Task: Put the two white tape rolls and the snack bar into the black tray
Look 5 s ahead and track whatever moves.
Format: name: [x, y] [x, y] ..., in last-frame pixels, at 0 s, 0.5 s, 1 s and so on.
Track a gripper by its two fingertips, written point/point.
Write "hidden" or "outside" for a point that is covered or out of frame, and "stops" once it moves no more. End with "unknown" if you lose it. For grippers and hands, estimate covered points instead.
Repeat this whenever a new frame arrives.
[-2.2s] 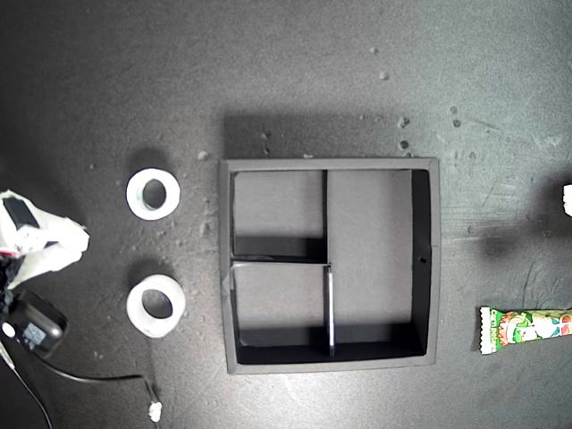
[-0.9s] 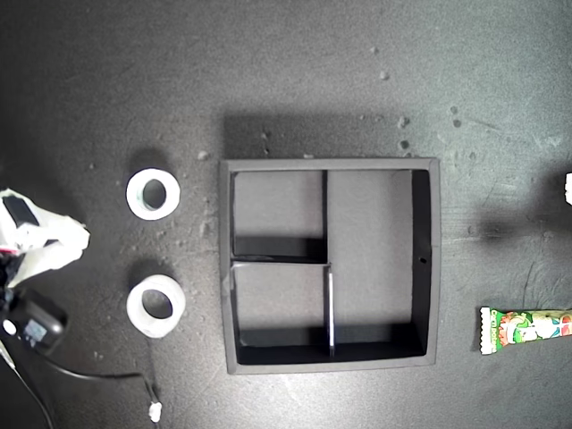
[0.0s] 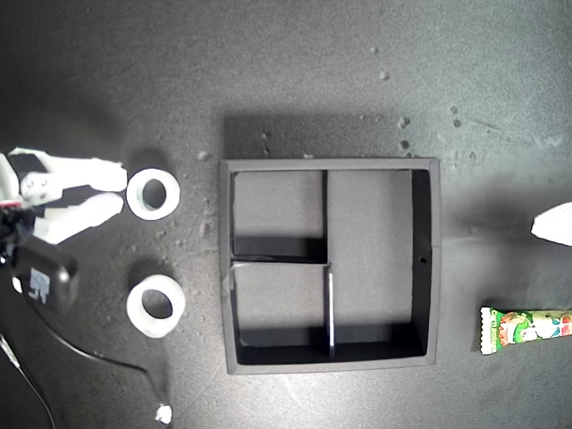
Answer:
white tape roll: [153, 194] [153, 194] [153, 194] [153, 194] [152, 192] [153, 188] [200, 232] [263, 291] [284, 307] [289, 318] [285, 317]
left gripper: [125, 178]/[121, 202] [142, 147]/[141, 175] [154, 154]/[144, 190] [160, 196]/[128, 226] [151, 196]/[127, 214] [151, 192]/[132, 205] [200, 236]/[178, 247] [264, 296]/[239, 303] [283, 308]/[257, 314] [286, 317]/[257, 325] [220, 314]/[189, 333]
right gripper: [535, 221]/[533, 231] [540, 183]/[534, 202] [540, 181]/[534, 204] [539, 194]/[534, 218] [538, 203]/[538, 236] [559, 195]/[561, 255] [568, 150]/[560, 218] [566, 101]/[549, 165] [562, 157]/[563, 201] [550, 236]/[563, 253] [545, 264]/[556, 289]

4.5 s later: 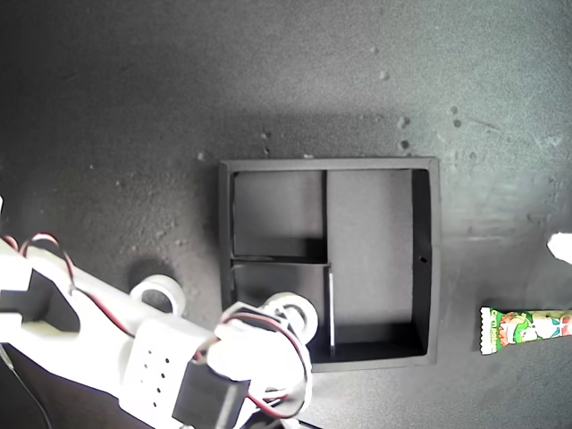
white tape roll: [290, 319] [284, 317] [279, 315] stops
white tape roll: [156, 306] [156, 306] [156, 306] [145, 299] [130, 291] [147, 270] [226, 219] [256, 207] [274, 206] [279, 225] [282, 230]
green wrapped snack bar: [566, 324] [565, 322] [563, 319] [554, 318] [542, 317] [551, 267] [559, 255] [541, 235] [506, 217] [431, 232] [396, 244]
left gripper: [286, 317]/[256, 325] [216, 314]/[185, 334] [145, 311]/[113, 342] [133, 301]/[107, 329] [136, 289]/[117, 309] [147, 272]/[127, 289] [225, 220]/[202, 236] [255, 208]/[232, 223] [273, 206]/[250, 223] [273, 221]/[238, 256] [147, 195]/[130, 219]
right gripper: [550, 241]/[563, 256] [544, 266]/[556, 291] [539, 290]/[548, 326] [532, 296]/[539, 333] [524, 298]/[528, 332] [543, 243]/[529, 276] [559, 235]/[542, 265] [532, 223]/[528, 250] [482, 216]/[494, 238] [399, 244]/[416, 256] [359, 267]/[403, 275]

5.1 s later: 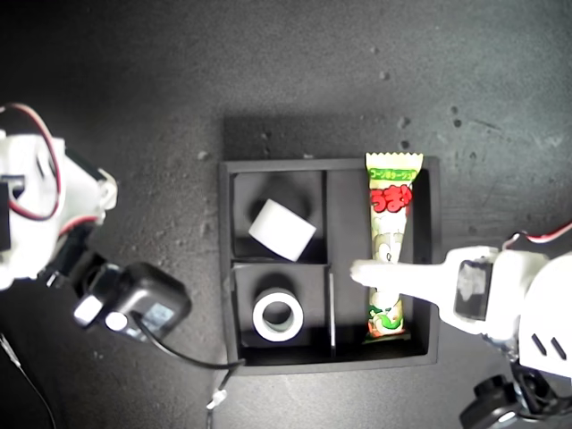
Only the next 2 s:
left gripper: [115, 188]/[103, 208] [97, 201]/[91, 221] [104, 214]/[101, 231] [104, 209]/[95, 232] [93, 206]/[86, 228]
right gripper: [352, 272]/[402, 280] [555, 281]/[559, 300] outside [555, 191]/[555, 207] [563, 190]/[564, 205]

